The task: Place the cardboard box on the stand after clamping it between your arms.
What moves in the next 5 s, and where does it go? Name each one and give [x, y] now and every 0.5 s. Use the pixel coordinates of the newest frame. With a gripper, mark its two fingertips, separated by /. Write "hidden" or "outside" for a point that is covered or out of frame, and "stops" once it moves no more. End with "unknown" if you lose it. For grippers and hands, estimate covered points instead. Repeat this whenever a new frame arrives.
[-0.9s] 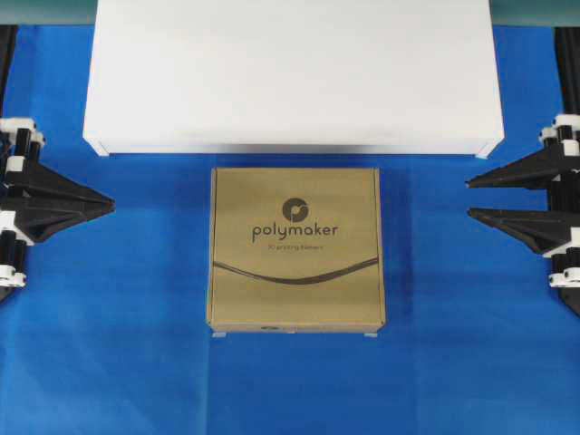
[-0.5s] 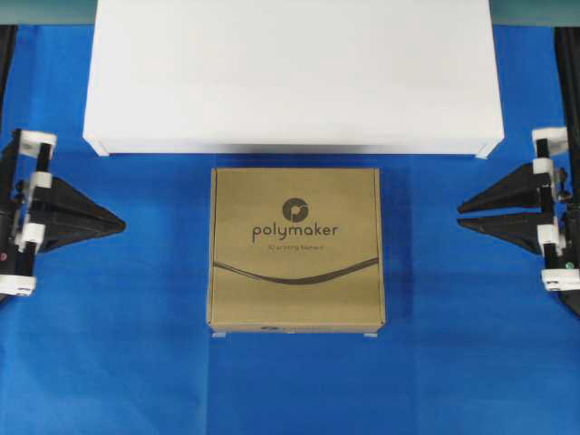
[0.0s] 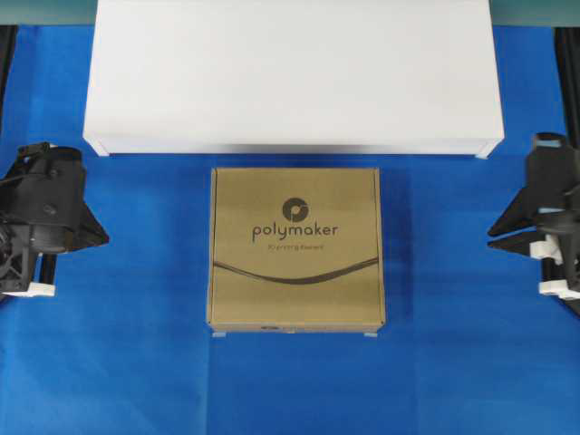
brown cardboard box: [295, 249] [295, 249] [295, 249] [296, 249] [298, 247] [300, 245] [303, 236] [308, 222] [309, 206] [308, 161] [310, 120]
left gripper: [109, 237]/[109, 241] [112, 224]/[111, 259] [160, 223]/[158, 263] [193, 222]/[190, 264] [202, 220]/[199, 262] [210, 219]/[208, 260] [210, 207]/[207, 250] [201, 188]/[198, 235] [205, 170]/[201, 217] [211, 123]/[208, 167] [218, 73]/[215, 116]
right gripper: [488, 233]/[488, 244] [489, 225]/[488, 261] [440, 225]/[441, 264] [406, 224]/[409, 265] [400, 223]/[403, 263] [394, 221]/[396, 262] [400, 209]/[403, 252] [418, 190]/[421, 237] [417, 174]/[420, 220] [411, 125]/[414, 169] [407, 83]/[408, 127]

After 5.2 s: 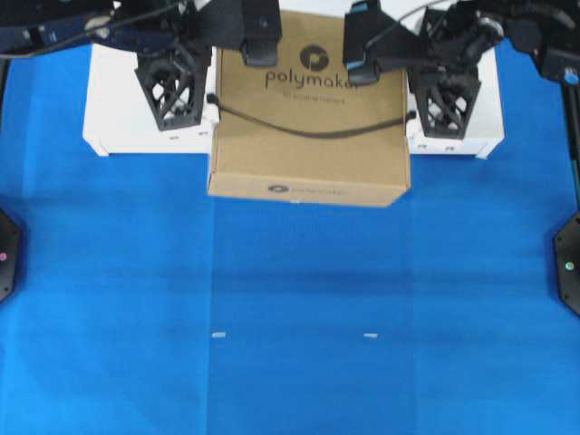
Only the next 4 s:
brown cardboard box: [311, 109] [313, 75] [314, 58] [309, 49] [302, 46] [301, 49] [303, 51] stops
left gripper: [220, 58]/[217, 100] [233, 10]/[226, 49] [233, 1]/[229, 38] [229, 0]/[227, 34] [225, 0]/[223, 33] [214, 3]/[215, 39] [193, 11]/[198, 49] [171, 18]/[182, 60] [159, 22]/[173, 65]
right gripper: [406, 73]/[406, 116] [406, 41]/[404, 82] [405, 20]/[403, 59] [398, 7]/[398, 44] [391, 1]/[390, 37] [398, 7]/[394, 45] [416, 18]/[409, 59] [435, 29]/[424, 72] [445, 34]/[432, 79]

